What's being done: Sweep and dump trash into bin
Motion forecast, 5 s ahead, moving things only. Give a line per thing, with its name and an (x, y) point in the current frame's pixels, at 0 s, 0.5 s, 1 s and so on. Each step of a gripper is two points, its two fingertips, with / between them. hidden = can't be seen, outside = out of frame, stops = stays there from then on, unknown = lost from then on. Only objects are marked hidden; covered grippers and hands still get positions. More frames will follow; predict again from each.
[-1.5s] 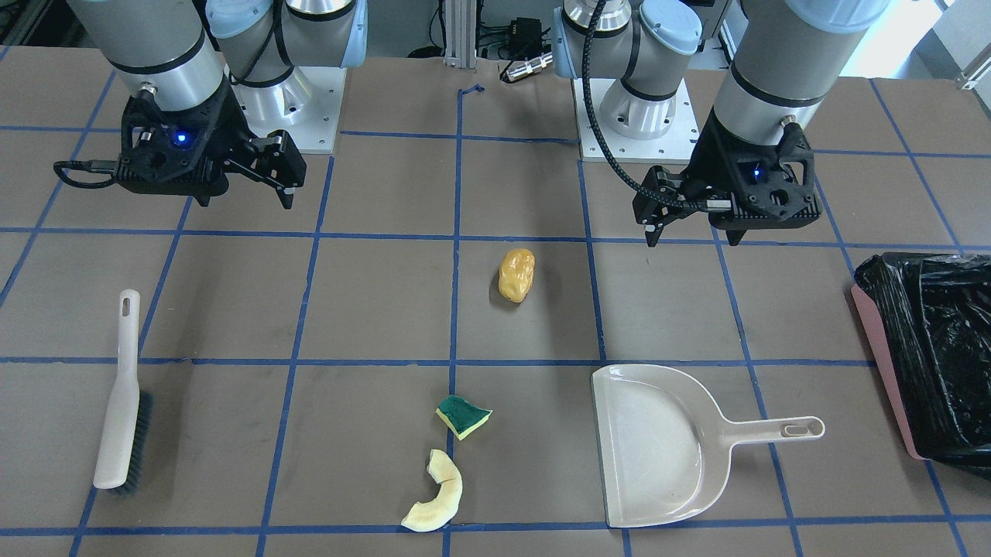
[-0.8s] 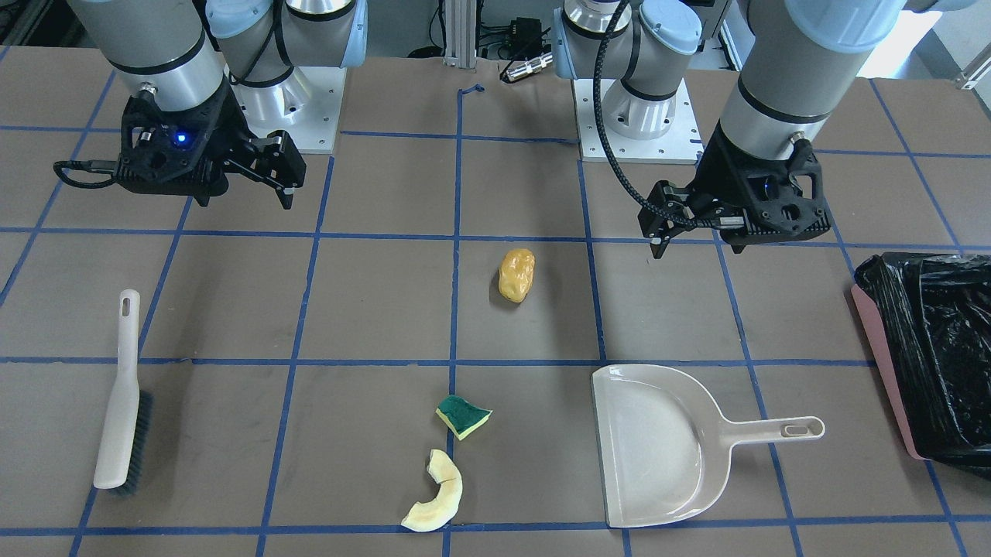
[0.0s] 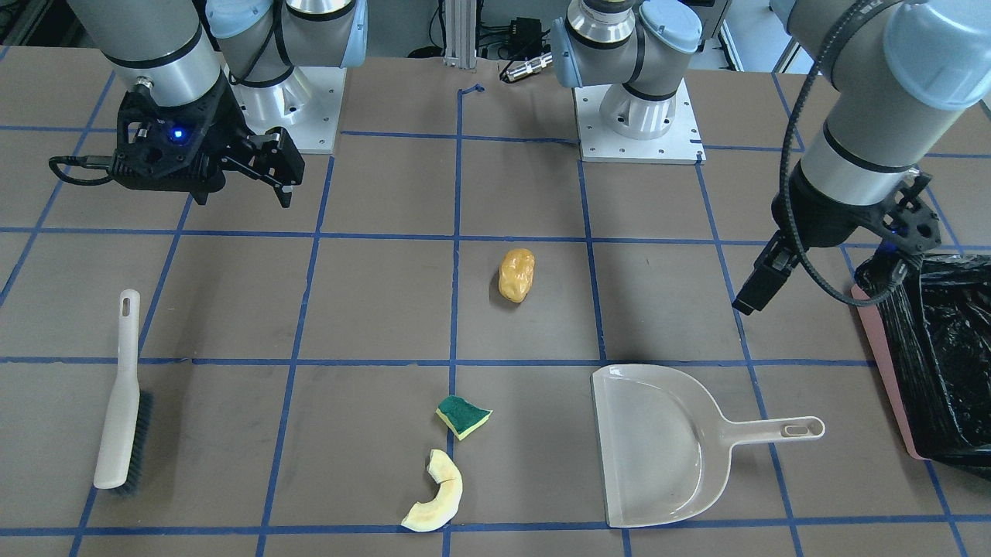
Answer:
robot's left gripper: (770, 262)/(739, 310) (781, 287)/(767, 344) (773, 322)/(775, 385) (787, 369)/(800, 435) (797, 403)/(810, 467) (790, 396)/(803, 459) (785, 398)/(798, 458) (779, 401)/(790, 456) (772, 415)/(778, 446) (774, 421)/(779, 443) (777, 423)/(785, 445)
robot's right gripper: (286, 203)/(210, 200) (285, 202)/(209, 199) (284, 204)/(207, 201) (244, 213)/(165, 212) (177, 243)/(98, 245) (168, 283)/(92, 286) (150, 295)/(80, 298) (152, 319)/(86, 321) (162, 324)/(100, 326) (155, 327)/(109, 328) (149, 328)/(120, 328)

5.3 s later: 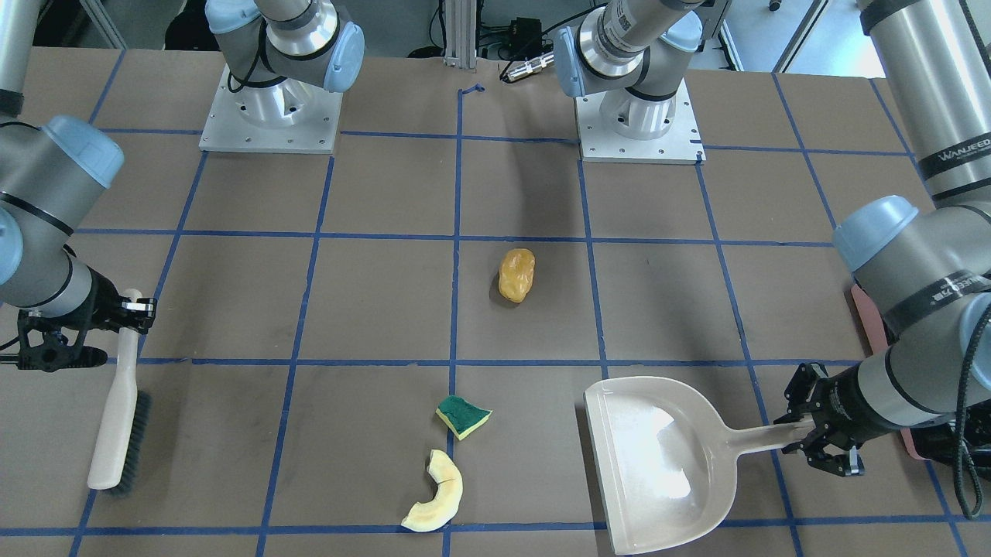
white hand brush: (119, 402) (137, 426) (180, 442) (274, 444) (364, 458) (420, 433) (454, 416) (461, 409) (467, 402) (405, 439) (363, 462)
beige dustpan: (671, 460) (650, 454) (628, 447) (603, 444) (580, 460) (558, 460) (537, 461) (515, 465) (493, 469) (493, 470) (502, 471)
green and yellow sponge: (463, 415) (463, 415) (463, 415) (463, 415) (464, 415) (476, 418) (484, 420) (488, 423) (492, 425) (494, 429) (505, 434)
pale yellow curved slice: (438, 494) (438, 494) (438, 494) (438, 494) (439, 494) (443, 495) (440, 493) (428, 490) (415, 486) stops
robot's left gripper: (778, 425)/(786, 448) (755, 428)/(761, 452) (741, 426)/(746, 449) (708, 424)/(711, 447) (684, 434)/(689, 458) (663, 434)/(667, 457) (641, 433)/(645, 457) (625, 443)/(629, 466) (599, 449)/(602, 472) (593, 454)/(595, 477) (602, 456)/(605, 479)
robot's right gripper: (145, 328)/(124, 328) (141, 332)/(123, 332) (208, 352)/(188, 352) (298, 353)/(280, 353) (386, 369)/(370, 367) (453, 340)/(437, 337) (491, 324)/(476, 322) (514, 317)/(498, 314) (489, 310)/(473, 307) (417, 348)/(399, 346) (388, 371)/(370, 369)

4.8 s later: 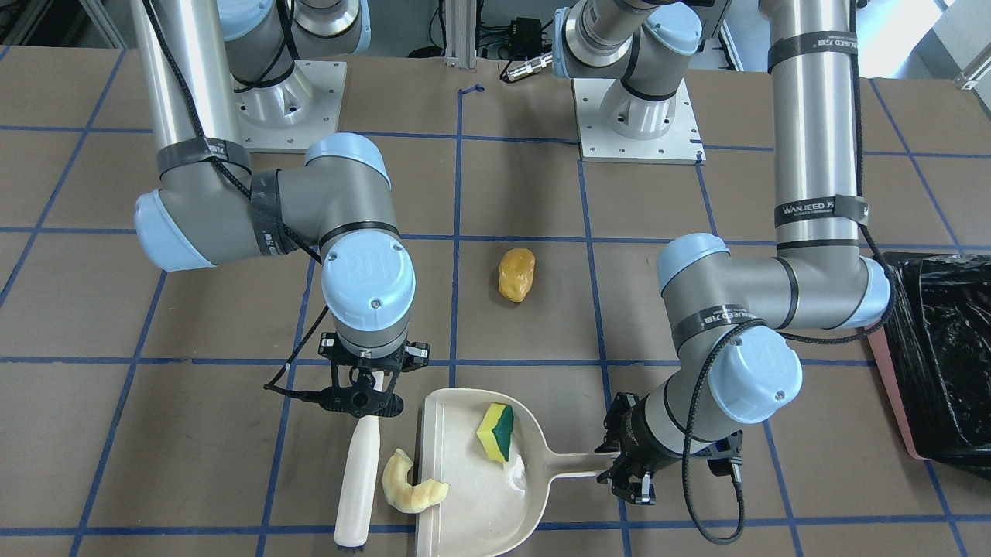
white hand brush: (359, 466) (371, 454) (388, 443) (415, 434) (442, 425) (435, 429) (422, 434) (408, 440) (398, 444) (389, 448) (400, 444)
beige dustpan: (494, 470) (520, 472) (539, 472) (545, 469) (550, 466) (543, 466) (533, 467) (524, 467) stops
green and yellow sponge: (495, 432) (528, 439) (551, 442) (556, 437) (560, 432) (552, 433) (543, 434) (533, 435) stops
pale yellow curved slice: (409, 487) (415, 488) (425, 489) (441, 489) (457, 489) (451, 489) (441, 490) (431, 490) (427, 491) (425, 492) (437, 491)
robot's left gripper: (599, 455)/(602, 478) (623, 458)/(627, 480) (652, 450)/(656, 474) (652, 430)/(657, 453) (662, 430)/(668, 453) (635, 434)/(640, 456) (627, 437)/(632, 460) stops
robot's right gripper: (386, 367)/(369, 365) (396, 363)/(380, 360) (422, 355)/(407, 351) (453, 345)/(438, 341) (476, 338)/(460, 334) (495, 332)/(479, 328) (463, 329)/(446, 325) (426, 345)/(409, 342) (418, 347)/(402, 347) (407, 354)/(390, 353) (410, 353)/(393, 351)

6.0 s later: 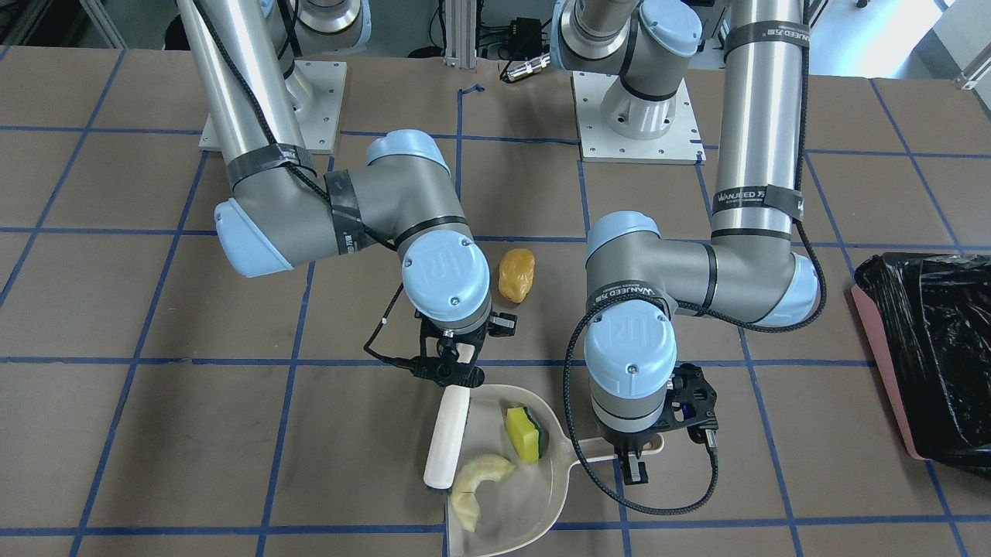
white hand brush: (449, 422) (437, 397) (425, 372) (408, 361) (401, 338) (395, 314) (389, 290) (392, 277) (398, 262) (409, 239) (426, 229)
beige dustpan: (517, 466) (512, 463) (508, 460) (530, 463) (554, 421) (579, 377) (603, 334) (611, 303) (616, 279) stops
green and yellow sponge: (525, 433) (521, 430) (518, 427) (538, 433) (563, 397) (589, 358) (615, 319) (624, 289) (629, 265) stops
pale yellow curved slice: (477, 486) (474, 483) (472, 482) (496, 489) (522, 447) (548, 403) (574, 359) (584, 326) (592, 300) stops
robot's left gripper: (622, 438)/(626, 460) (620, 437)/(625, 460) (615, 438)/(619, 461) (656, 440)/(662, 464) (708, 409)/(716, 433) (711, 364)/(717, 386) (707, 327)/(712, 347) (718, 296)/(722, 314) (711, 263)/(715, 280) (710, 251)/(715, 268) (696, 254)/(701, 271)
robot's right gripper: (476, 330)/(460, 326) (485, 311)/(468, 308) (455, 277)/(437, 274) (435, 262)/(417, 259) (425, 243)/(408, 240) (428, 229)/(411, 225) (421, 208)/(405, 204) (420, 205)/(404, 202) (425, 183)/(410, 180) (438, 164)/(423, 161) (468, 165)/(454, 161)

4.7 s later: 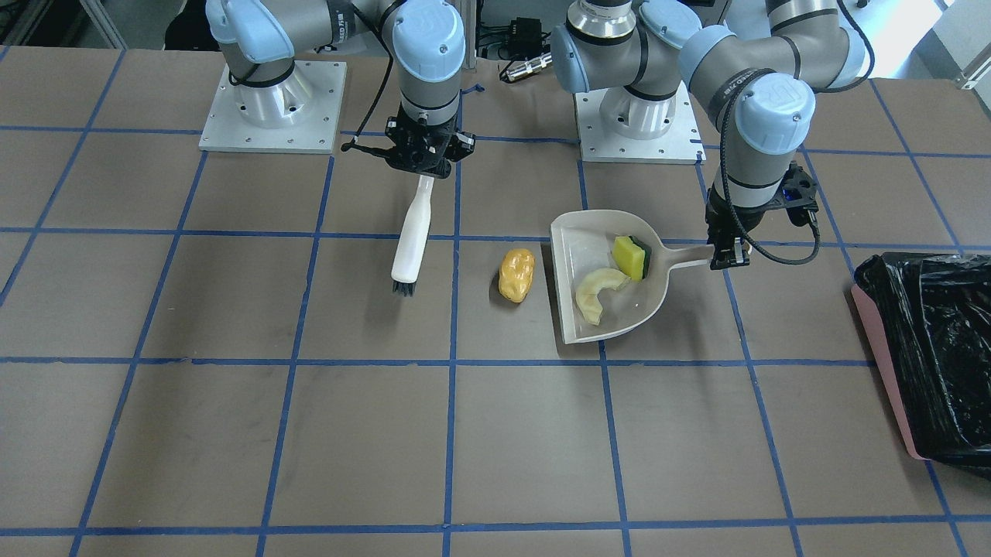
white hand brush: (413, 229) (436, 229) (458, 229) (478, 231) (495, 234) (513, 238) (502, 238) (459, 233) (361, 281) (250, 343) (165, 388)
beige dustpan: (616, 272) (606, 275) (595, 279) (585, 282) (575, 286) (565, 290) (555, 292) (545, 292) (587, 298) (641, 305) (702, 310)
green and yellow sponge: (630, 257) (620, 260) (609, 263) (598, 267) (588, 271) (577, 276) (566, 280) (554, 283) (595, 289) (651, 297) (713, 302)
pale yellow curved slice: (596, 292) (586, 296) (575, 299) (567, 303) (561, 309) (556, 314) (547, 319) (535, 323) (576, 330) (630, 338) (692, 344)
golden-brown potato: (516, 275) (515, 275) (514, 274) (520, 274) (530, 275) (541, 276) (541, 277) (530, 278) (572, 282) (627, 287) (689, 291)
robot's left gripper: (707, 252)/(711, 268) (690, 255)/(694, 271) (683, 254)/(687, 271) (685, 254)/(689, 270) (677, 255)/(681, 271) (665, 259)/(669, 275) (642, 274)/(646, 290) (633, 283)/(636, 299) (658, 291)/(662, 309) (717, 299)/(721, 317) (814, 310)/(820, 330)
robot's right gripper: (449, 163)/(435, 159) (477, 167)/(463, 164) (491, 170)/(477, 167) (501, 175)/(488, 172) (522, 183)/(509, 181) (543, 185)/(530, 183) (527, 174)/(513, 171) (479, 163)/(464, 160) (407, 202)/(391, 199) (276, 271)/(258, 269) (190, 312)/(171, 311)

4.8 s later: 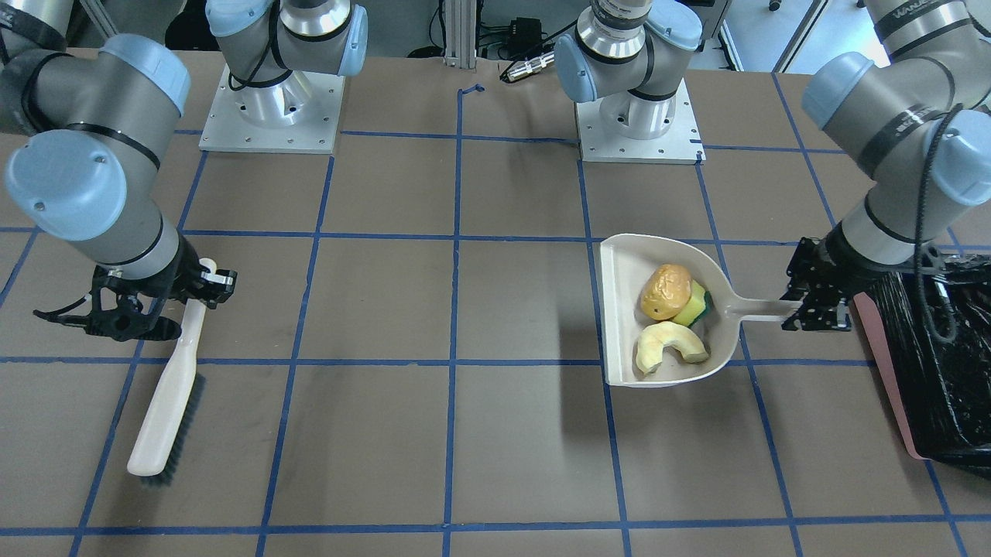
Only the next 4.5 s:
white hand brush: (172, 385) (151, 395) (130, 405) (119, 412) stops
beige dustpan: (678, 309) (757, 311) (836, 312) (899, 312) (948, 310) (983, 302) (986, 282) hidden hidden hidden
green and yellow sponge: (689, 302) (768, 304) (847, 307) hidden hidden hidden hidden hidden hidden (960, 365)
pale yellow curved slice: (667, 344) (748, 347) (828, 350) hidden hidden hidden hidden hidden hidden (957, 407)
golden-brown potato: (666, 291) (744, 291) (821, 291) hidden hidden hidden hidden hidden hidden (945, 330)
robot's left gripper: (778, 308)/(783, 327) (889, 306)/(895, 326) (962, 307)/(971, 328) outside outside outside outside outside outside outside
robot's right gripper: (213, 302)/(194, 300) (155, 329)/(136, 328) (153, 334)/(135, 332) (157, 342)/(139, 341) (153, 344)/(135, 343) (152, 344)/(134, 343) (152, 344)/(134, 343) (153, 343)/(132, 343) (159, 343)/(122, 341) (154, 339)/(92, 335)

